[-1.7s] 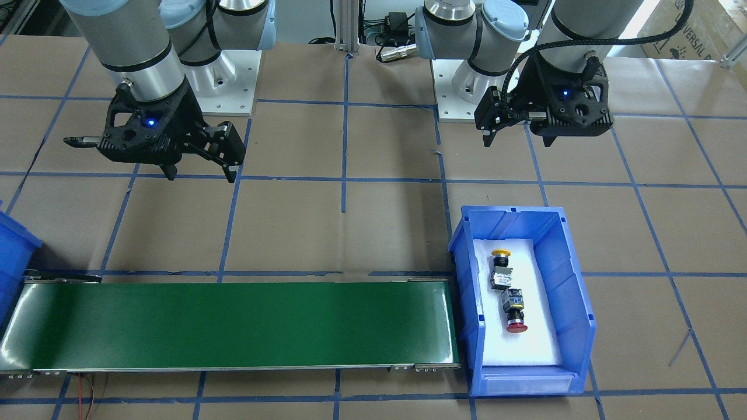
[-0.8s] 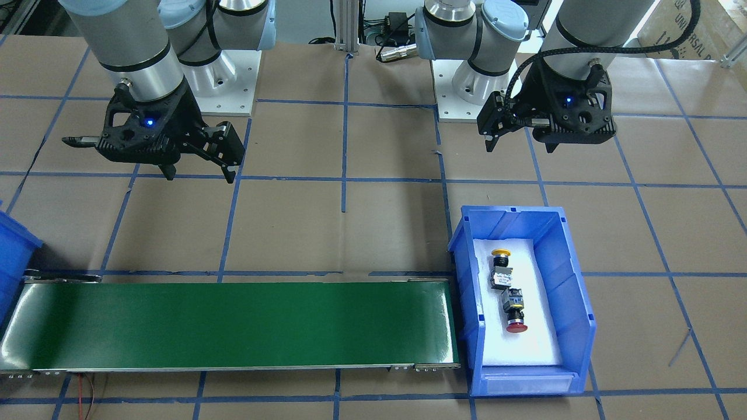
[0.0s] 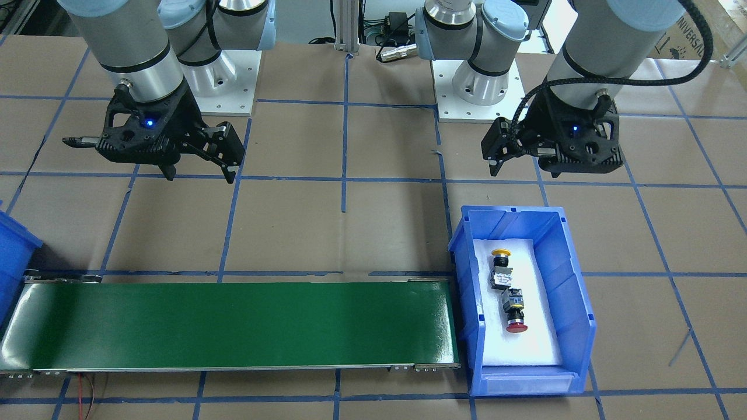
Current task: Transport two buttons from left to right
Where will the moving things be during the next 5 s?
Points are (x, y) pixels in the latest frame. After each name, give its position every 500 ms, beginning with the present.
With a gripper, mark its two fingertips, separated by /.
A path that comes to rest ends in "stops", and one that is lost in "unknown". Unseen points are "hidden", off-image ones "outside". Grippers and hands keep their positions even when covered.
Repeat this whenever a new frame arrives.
yellow-capped push button: (501, 270) (501, 270) (501, 270) (501, 270) (501, 270) (504, 267) (514, 260) (499, 268) (467, 286) hidden hidden
robot's left gripper: (550, 175)/(495, 173) (577, 231)/(525, 228) (559, 278)/(512, 275) (536, 275)/(494, 272) (530, 277)/(489, 274) (525, 282)/(489, 280) (525, 282)/(506, 281) (539, 269)/(518, 268) (495, 296)/(473, 297) (452, 314)/(430, 314) (438, 319)/(417, 320)

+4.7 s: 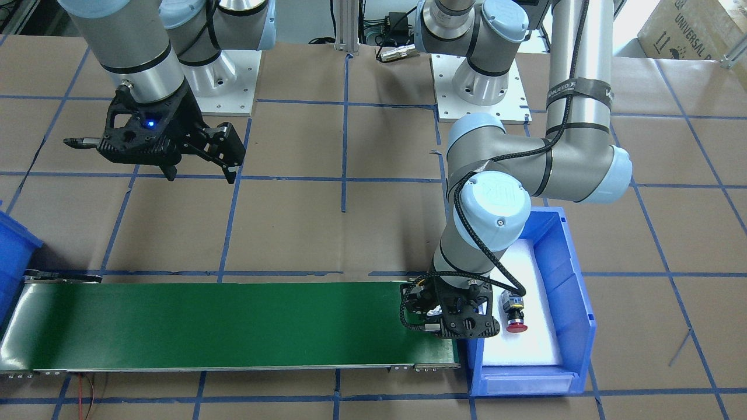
yellow-capped push button: hidden hidden hidden (402, 310) (394, 310) (386, 310) (379, 310) (371, 310) (365, 310) (360, 310) (351, 310)
robot's left gripper: (445, 314)/(423, 315) (434, 323)/(414, 323) (426, 323)/(404, 323) (443, 313)/(394, 312) (474, 262)/(421, 257) (535, 203)/(481, 203) (555, 200)/(500, 199) (555, 271)/(504, 267) (551, 307)/(506, 305) (533, 310)/(492, 308) (526, 311)/(494, 309)

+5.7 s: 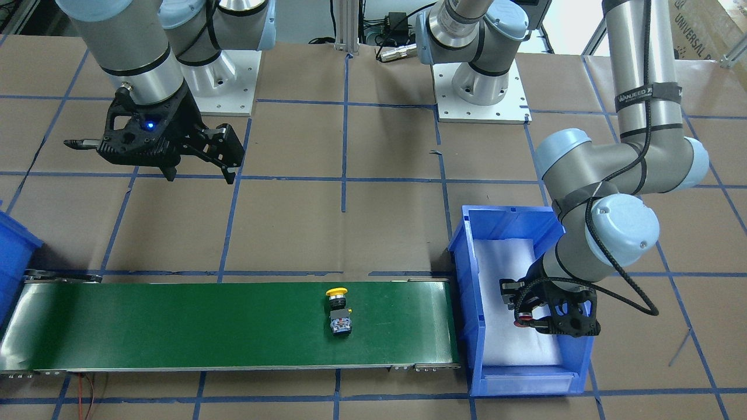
yellow-capped push button: (338, 310) (331, 310) (323, 311) (316, 312) (308, 312) (301, 312) (294, 312) (286, 312) (278, 312) (271, 312) (264, 312)
red-capped push button: (523, 306) (527, 275) (514, 255) (486, 265) (453, 299) (430, 325) (429, 329) (423, 329) (418, 329) (411, 329) (404, 329)
robot's left gripper: (527, 304)/(511, 304) (535, 278)/(518, 278) (519, 247)/(500, 247) (476, 262)/(459, 264) (439, 303)/(423, 305) (434, 323)/(418, 325) (434, 328)/(418, 329) (437, 326)/(417, 328) (455, 306)/(414, 307) (496, 245)/(446, 244) (537, 169)/(482, 168)
robot's right gripper: (231, 181)/(177, 178) (231, 181)/(178, 178) (231, 181)/(178, 178) (232, 181)/(178, 178) (231, 181)/(177, 179) (230, 181)/(176, 179) (230, 181)/(177, 179) (230, 182)/(176, 180) (231, 183)/(177, 181) (232, 183)/(178, 181) (244, 187)/(191, 186)

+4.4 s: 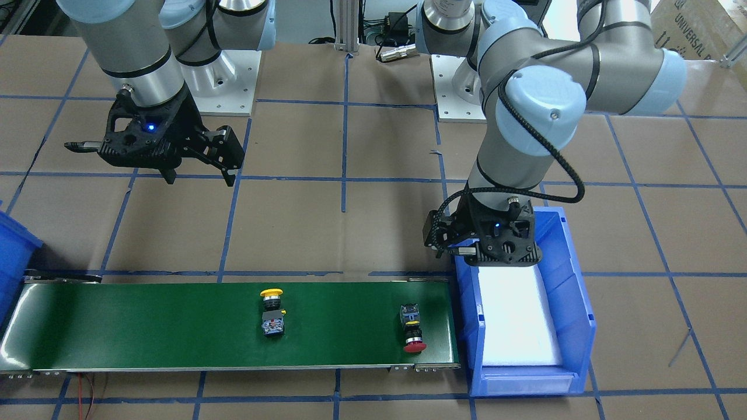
yellow-capped push button: (272, 312) (265, 312) (257, 312) (250, 312) (242, 312) (233, 312) (225, 313) (217, 313) (209, 313) (202, 313) (194, 313)
red-capped push button: (412, 329) (405, 329) (398, 329) (390, 329) (382, 329) (373, 329) (365, 329) (358, 329) (350, 329) (342, 329) (334, 329)
robot's left gripper: (490, 252)/(441, 252) (535, 174)/(481, 173) (538, 154)/(482, 152) (535, 152)/(479, 150) (537, 151)/(481, 149) (538, 143)/(482, 143) stops
robot's right gripper: (232, 183)/(178, 181) (243, 186)/(191, 185) (245, 189)/(193, 189) (246, 190)/(194, 189) (246, 190)/(194, 190) (246, 190)/(194, 190) (246, 190)/(194, 190) (245, 190)/(193, 189) (247, 189)/(195, 188) (243, 190)/(191, 190) (186, 233)/(133, 232)

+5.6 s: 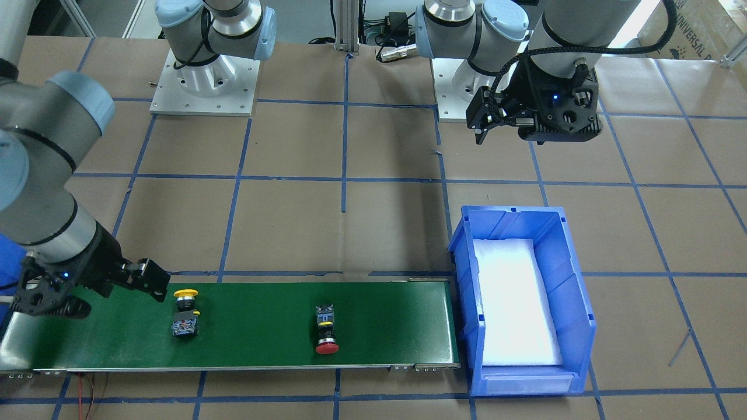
yellow-capped push button: (186, 313) (177, 313) (169, 313) (159, 309) (149, 306) hidden hidden hidden hidden hidden hidden
red-capped push button: (326, 329) (317, 330) (309, 330) (300, 330) (292, 330) (284, 330) (275, 330) (267, 331) (258, 331) (250, 331) (244, 331)
robot's right gripper: (162, 295)/(113, 291) (166, 327)/(119, 320) (187, 324)/(141, 316) (190, 316)/(149, 313) (161, 301)/(139, 301) (52, 261)/(25, 262) outside outside outside outside outside

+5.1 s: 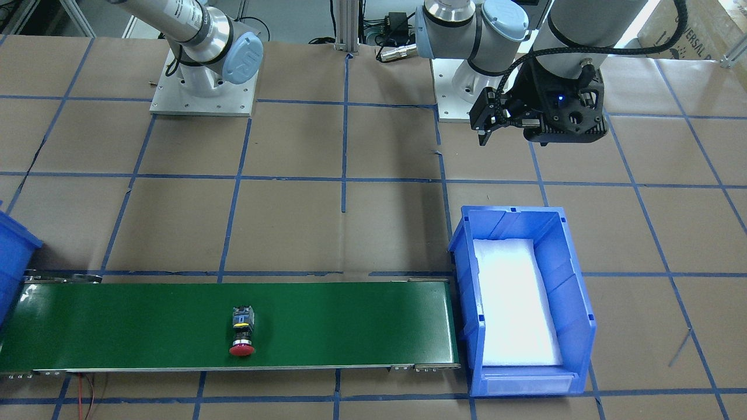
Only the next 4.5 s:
red-capped push button: (243, 331) (232, 331) (223, 332) (215, 332) (207, 332) (200, 332) (193, 332) hidden hidden hidden
robot's right gripper: outside outside (53, 254)/outside (175, 274)/(122, 267) (214, 307)/(164, 300) (217, 327)/(169, 322) (206, 330)/(181, 327) (131, 288)/(111, 286) outside outside

